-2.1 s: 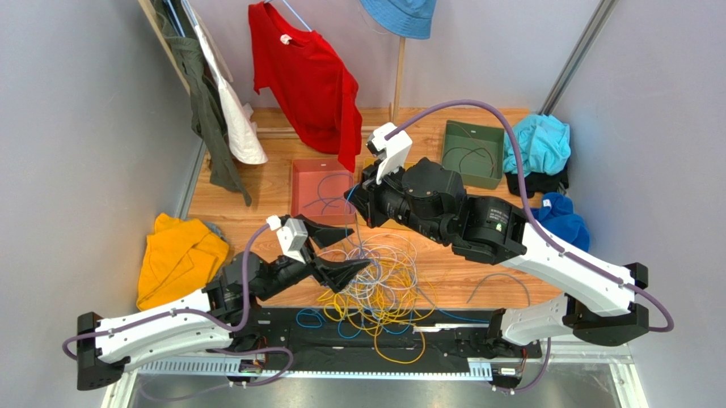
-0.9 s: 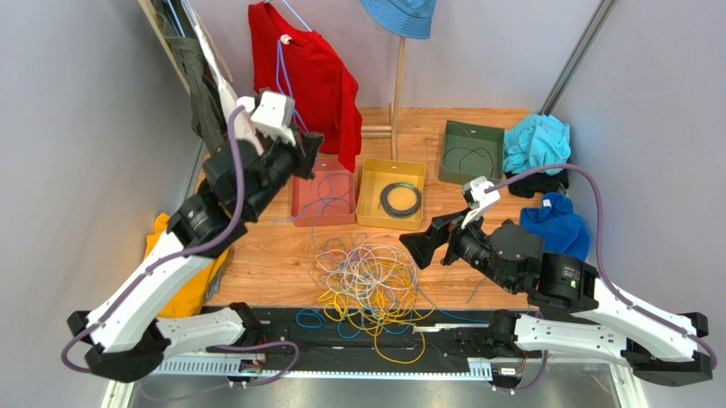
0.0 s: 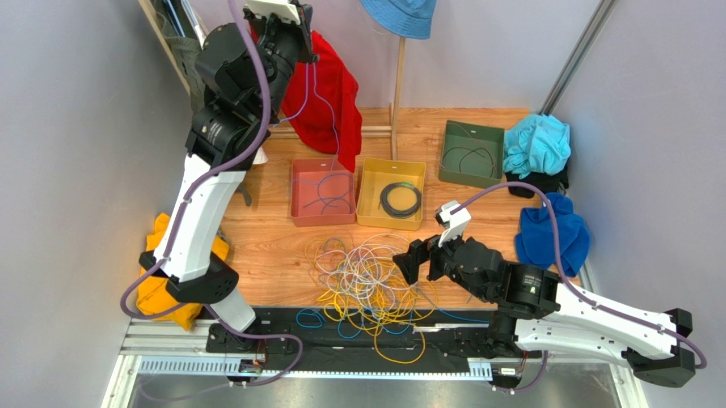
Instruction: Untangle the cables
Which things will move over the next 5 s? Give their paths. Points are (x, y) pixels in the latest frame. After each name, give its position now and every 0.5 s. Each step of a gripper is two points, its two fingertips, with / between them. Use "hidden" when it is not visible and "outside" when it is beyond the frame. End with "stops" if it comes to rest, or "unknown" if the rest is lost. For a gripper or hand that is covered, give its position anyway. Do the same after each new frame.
purple-blue cable: (313, 107) (310, 104) (315, 105) (315, 104) (320, 124) (311, 141) (312, 164) (309, 162) (318, 169) (317, 158) (324, 191)
robot's left gripper: (306, 5)/(306, 5) (316, 30)/(316, 30) outside (313, 3)/(313, 3) (333, 65)/(333, 65) (319, 139)/(319, 139) (306, 149)/(306, 149) (297, 137)/(297, 137) (322, 163)/(322, 163) (317, 136)/(317, 136) (304, 175)/(330, 169)
robot's right gripper: (395, 257)/(425, 241) (391, 263)/(421, 247) (391, 264)/(421, 249) (394, 264)/(423, 250) (395, 266)/(425, 253) (399, 269)/(428, 256) stops

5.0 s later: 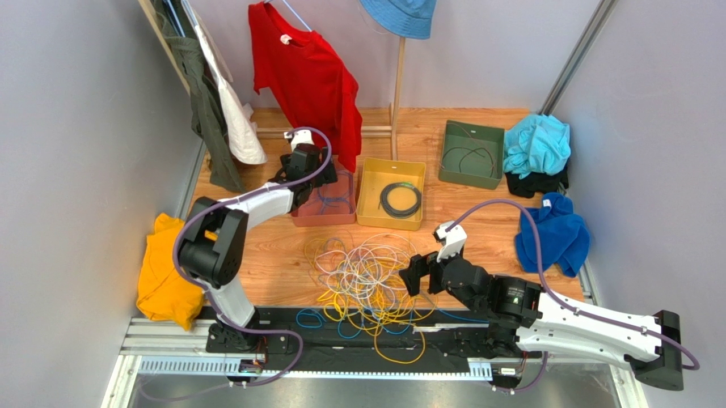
robot's left gripper: (304, 175)/(330, 169) (287, 166)/(317, 159) (300, 180)/(328, 172) (302, 193)/(329, 182) (303, 201)/(319, 194) (311, 183)/(311, 183) (325, 178)/(325, 178) (331, 181)/(331, 181) (329, 175)/(329, 175) (319, 160)/(319, 160) (325, 182)/(325, 182)

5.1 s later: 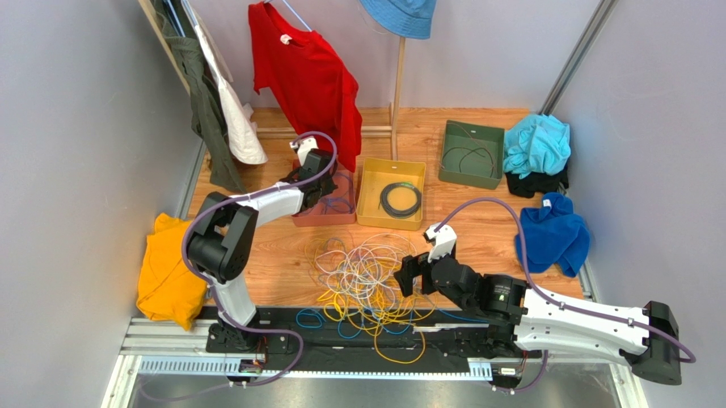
short yellow cable: (383, 278) (383, 278) (383, 278) (383, 278) (383, 278) (383, 278) (384, 277) (391, 257) (421, 154) (424, 106) (445, 106)
robot's left gripper: (327, 183)/(327, 183) (301, 174)/(329, 165) (340, 270)/(359, 277) (351, 298)/(367, 306) (336, 307)/(351, 312) (328, 305)/(344, 309) (328, 302)/(343, 306) (327, 302)/(342, 306) (324, 290)/(339, 293) (322, 283)/(343, 289) (327, 262)/(352, 273)
robot's right gripper: (395, 274)/(425, 262) (395, 274)/(424, 262) (412, 253)/(441, 244) (402, 270)/(431, 260) (397, 261)/(427, 253) (404, 259)/(434, 253) (391, 262)/(415, 263) (399, 231)/(399, 231) (432, 144)/(432, 144) (438, 63)/(438, 63) (497, 35)/(497, 35)

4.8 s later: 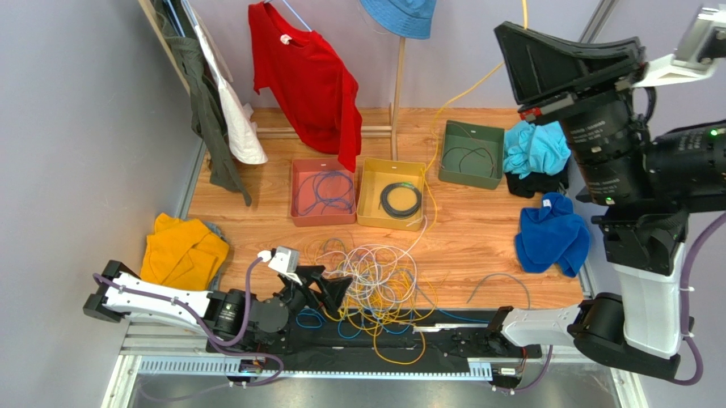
short yellow cable: (459, 100) (414, 119) (400, 117) (403, 103) (392, 120) (392, 173) (392, 196) stops
robot's left gripper: (325, 266)/(351, 276) (349, 251)/(376, 276) (349, 269)/(366, 287) (330, 288)/(347, 300) (330, 290)/(346, 302) (331, 293)/(348, 304) (331, 293)/(348, 304) (330, 293)/(347, 304) (322, 285)/(341, 295) (316, 280)/(335, 289) (312, 278)/(332, 287)
robot's right gripper: (501, 22)/(501, 22) (437, 65)/(437, 65) (419, 58)/(419, 58) (415, 41)/(415, 41) (398, 70)/(398, 70) (394, 141)/(394, 141) (400, 191)/(400, 191) (396, 183)/(423, 184) (394, 252)/(417, 246) (383, 186)/(404, 184) (364, 171)/(383, 168)

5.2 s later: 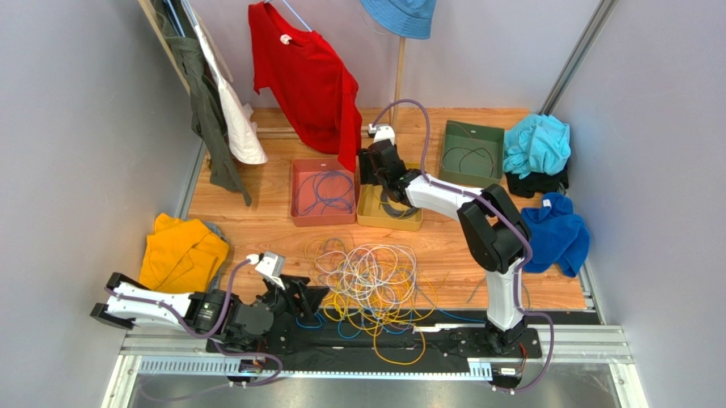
white cable: (370, 275) (370, 275) (370, 275) (370, 275) (370, 275) (370, 275) (370, 275) (370, 275) (370, 275) (372, 274) (395, 261)
thin orange-yellow cable: (386, 289) (386, 289) (386, 289) (386, 289) (386, 289) (386, 289) (386, 289) (386, 289) (386, 289) (386, 287) (393, 272)
robot's right gripper: (366, 169)/(383, 166) (372, 175)/(387, 172) (380, 171)/(380, 171) (396, 184)/(396, 184) (402, 190)/(402, 190) (390, 187)/(390, 187) (378, 189)/(401, 188) (388, 226)/(408, 222) (405, 258)/(423, 255) (408, 258)/(408, 258) (437, 184)/(437, 184)

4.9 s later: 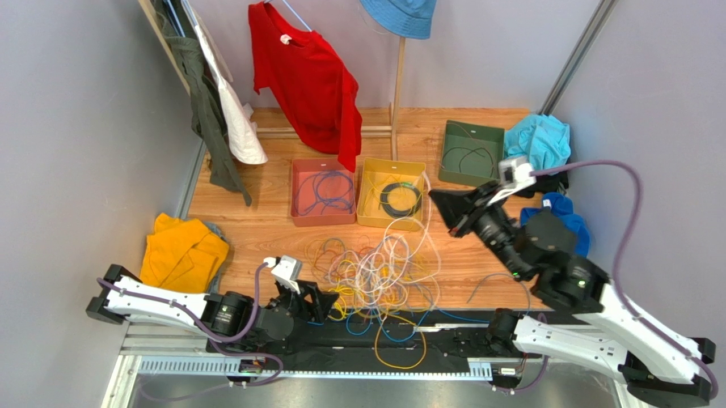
thin orange-yellow cable: (390, 277) (393, 269) (389, 263) (386, 256) (380, 256) (373, 246) (373, 248) (366, 248) (367, 230) (377, 203) (381, 184)
robot's left gripper: (317, 283)/(338, 292) (315, 271)/(337, 282) (285, 245)/(308, 254) (305, 246)/(332, 263) (326, 253)/(351, 275) (345, 241)/(369, 261) (382, 237)/(405, 262) (392, 235)/(392, 235) (351, 166)/(351, 166) (379, 164)/(379, 164) (382, 125)/(382, 125)
robot's right gripper: (430, 191)/(430, 191) (398, 204)/(398, 204) (378, 190)/(378, 190) (376, 226)/(376, 226) (377, 206)/(377, 206) (370, 203)/(370, 203) (376, 214)/(376, 214) (397, 222)/(397, 222) (422, 231)/(433, 219) (401, 247)/(415, 237) (423, 246)/(436, 239)

